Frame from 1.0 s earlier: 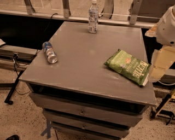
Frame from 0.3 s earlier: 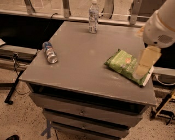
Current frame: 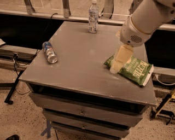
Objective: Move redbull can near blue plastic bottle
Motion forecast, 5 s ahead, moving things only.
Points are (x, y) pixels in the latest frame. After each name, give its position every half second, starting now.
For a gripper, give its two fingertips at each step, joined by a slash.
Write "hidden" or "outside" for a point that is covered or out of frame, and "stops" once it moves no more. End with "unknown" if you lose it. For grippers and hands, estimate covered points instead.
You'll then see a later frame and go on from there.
blue and silver Red Bull can: (50, 52) (50, 52) (50, 52) (50, 52) (50, 52) (50, 52) (50, 52) (49, 51) (48, 49) (59, 40) (68, 34)
robot gripper: (113, 72)/(116, 35) (82, 65)/(92, 35) (66, 63)/(79, 36) (59, 63)/(72, 37) (51, 63)/(65, 39) (46, 64)/(60, 42) (42, 63)/(56, 44) (44, 60)/(53, 46) (46, 57)/(51, 49) (59, 48)/(63, 40) (69, 43)/(73, 35)

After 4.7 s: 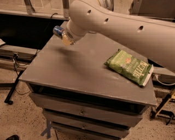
blue and silver Red Bull can: (64, 35) (70, 33) (76, 33) (81, 33) (85, 33) (88, 33) (89, 33) (91, 35) stops
robot gripper: (65, 44)/(69, 36) (71, 42)/(74, 34) (78, 41)/(81, 33) (84, 41)/(86, 33) (87, 41)/(90, 33) (90, 40)/(93, 32) (92, 40)/(94, 33) (90, 44)/(96, 30) (91, 44)/(98, 27) (97, 39)/(103, 24) (107, 27)/(112, 20)

